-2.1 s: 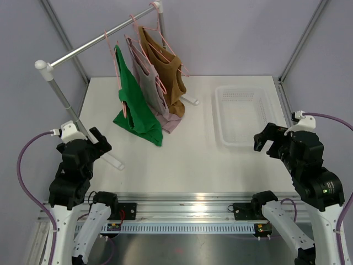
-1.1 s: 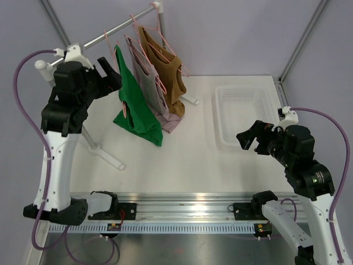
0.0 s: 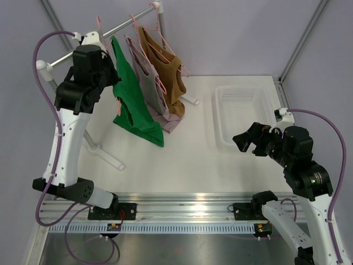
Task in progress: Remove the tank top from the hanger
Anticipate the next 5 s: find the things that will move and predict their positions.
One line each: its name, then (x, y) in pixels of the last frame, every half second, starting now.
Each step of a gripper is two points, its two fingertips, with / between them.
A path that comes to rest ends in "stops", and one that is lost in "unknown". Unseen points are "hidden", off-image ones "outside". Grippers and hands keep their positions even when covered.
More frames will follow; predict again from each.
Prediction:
green tank top: (135, 104) (132, 130) (139, 158) (147, 161) (151, 161) (154, 161) (163, 157) (173, 151) (184, 152) (183, 158) (182, 162)
pink hanger: (112, 65) (114, 110) (134, 150) (154, 161) (159, 159) (163, 156) (164, 156) (166, 150) (166, 150) (163, 144) (159, 109)
robot's left gripper: (115, 72)/(115, 72) (111, 116)/(111, 116) (138, 166)/(138, 166) (156, 167)/(157, 167) (163, 164)/(163, 164) (166, 163)/(166, 163) (164, 166)/(164, 166) (164, 165)/(164, 165) (166, 157)/(166, 157) (159, 166)/(159, 166) (158, 118)/(158, 118)
robot's right gripper: (234, 137)/(252, 139) (226, 137)/(241, 137) (204, 139)/(213, 138) (183, 147)/(194, 146) (180, 145)/(190, 144) (182, 143)/(187, 142) (200, 135)/(200, 135) (207, 129)/(207, 129) (230, 114)/(230, 114) (216, 122)/(216, 122) (203, 142)/(203, 142)

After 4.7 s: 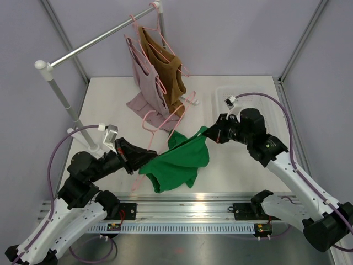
green tank top: (178, 161) (187, 163) (193, 169) (194, 171) (194, 172) (194, 172) (194, 172) (192, 170) (194, 152) (230, 114) (243, 118)
pink hanger: (163, 134) (155, 86) (129, 95) (116, 114) (102, 92) (99, 84) (99, 84) (99, 86) stops
robot's left gripper: (157, 152)/(157, 152) (161, 93)/(161, 93) (135, 114)/(135, 114) (124, 129)/(124, 129) (109, 88)/(109, 88) (106, 85)/(106, 85) (107, 94)/(115, 84) (100, 108)/(117, 99) (103, 139)/(123, 142) (99, 143)/(120, 144) (98, 123)/(118, 122)
robot's right gripper: (205, 132)/(205, 132) (207, 148)/(207, 148) (192, 158)/(205, 153) (193, 149)/(209, 146) (195, 148)/(211, 145) (193, 153)/(209, 150) (186, 164)/(202, 159) (185, 174)/(200, 167) (192, 152)/(193, 151) (235, 88)/(238, 89) (238, 106)/(257, 107)

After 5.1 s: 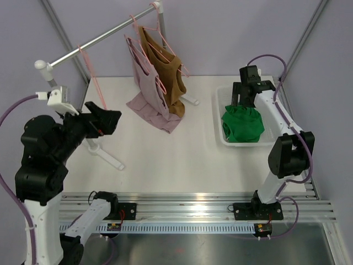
mauve tank top: (153, 93) (153, 93) (153, 93) (152, 94) (153, 94) (153, 94) (152, 95) (153, 95) (152, 95) (152, 111) (158, 144)
pink hanger: (145, 58) (145, 58) (145, 58) (144, 58) (146, 57) (146, 57) (145, 58) (146, 57) (142, 55) (142, 80) (156, 135)
robot's left gripper: (100, 113)/(120, 111) (125, 74)/(149, 70) (140, 62)/(156, 58) (141, 54)/(142, 53) (136, 55)/(144, 53) (138, 59)/(150, 54) (141, 55)/(154, 50) (146, 56)/(146, 56) (141, 52)/(141, 52) (135, 77)/(136, 77) (159, 140)/(159, 140)
robot's right gripper: (238, 105)/(258, 106) (231, 98)/(250, 102) (225, 117)/(241, 120) (225, 119)/(240, 121) (224, 120)/(239, 121) (223, 120)/(239, 121) (223, 120)/(238, 121) (223, 120)/(238, 121) (222, 120)/(238, 121) (221, 122)/(235, 122) (199, 130)/(209, 126)

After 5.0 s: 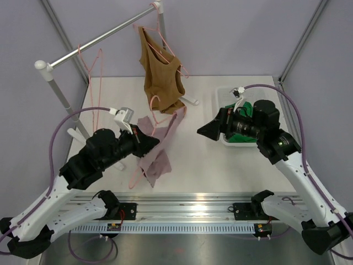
mauve tank top: (158, 145) (158, 153) (158, 153) (159, 153) (160, 151) (182, 161) (191, 166) (192, 168) stops
pink hanger: (156, 135) (156, 156) (157, 155) (155, 154) (162, 140) (156, 84) (134, 82) (120, 88) (113, 74) (116, 76) (116, 75)
robot's left gripper: (159, 140)/(159, 140) (162, 158)/(162, 158) (162, 157)/(162, 157) (159, 157)/(159, 157) (161, 150)/(161, 150) (165, 93)/(166, 93) (141, 96)/(141, 96) (125, 85)/(125, 85) (118, 74)/(118, 73) (116, 83)/(125, 76) (107, 89)/(124, 80)
robot's right gripper: (198, 130)/(209, 127) (177, 134)/(191, 131) (178, 134)/(188, 132) (191, 129)/(191, 129) (198, 126)/(198, 126) (205, 141)/(205, 141) (189, 154)/(196, 151) (186, 151)/(201, 147) (186, 151)/(202, 147) (184, 156)/(200, 151) (182, 166)/(198, 160)

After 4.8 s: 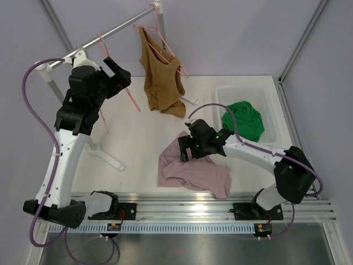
mauve tank top: (192, 168) (193, 170) (192, 142) (222, 128) (241, 120) (239, 123) stops
robot's left gripper: (110, 84)/(128, 73) (101, 104)/(119, 102) (99, 144)/(118, 149) (99, 144)/(119, 148) (98, 116)/(119, 118) (110, 76)/(132, 73) (152, 60)/(175, 55) (155, 47)/(174, 40) (156, 47)/(176, 41) (158, 50)/(182, 49) (160, 40)/(183, 36)
robot's right gripper: (182, 159)/(199, 154) (187, 165)/(189, 164) (194, 132)/(194, 132) (251, 83)/(251, 83) (233, 113)/(245, 114) (241, 95)/(261, 101) (230, 119)/(248, 122) (226, 133)/(240, 133) (226, 135)/(240, 134) (231, 130)/(248, 131) (232, 127)/(250, 128)

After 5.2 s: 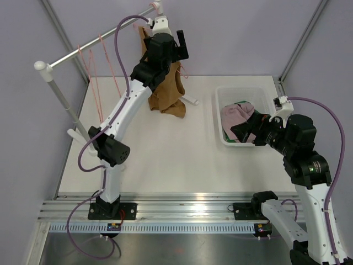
brown tank top: (163, 77) (163, 77) (161, 79) (159, 81) (156, 86) (153, 98) (160, 116) (168, 144) (170, 149) (172, 145) (175, 142)
pink hanger: (162, 45) (162, 45) (158, 47) (153, 43) (148, 47) (140, 56) (151, 90) (167, 128) (167, 132) (164, 135) (165, 128)
robot's left gripper: (162, 51)/(183, 46) (160, 47)/(173, 43) (159, 44)/(161, 43) (152, 39)/(152, 38) (146, 42)/(146, 42) (142, 51)/(142, 51) (154, 86)/(155, 86) (171, 131)/(171, 131) (171, 135)/(171, 135) (167, 139)/(167, 139) (165, 132)/(165, 132)
robot's right gripper: (232, 127)/(249, 128) (230, 128)/(247, 128) (229, 128)/(246, 128) (229, 128)/(246, 128) (229, 128)/(245, 128) (225, 127)/(240, 126) (218, 120)/(228, 119) (186, 122)/(196, 119) (189, 112)/(193, 111) (203, 107)/(203, 107) (207, 109)/(207, 109)

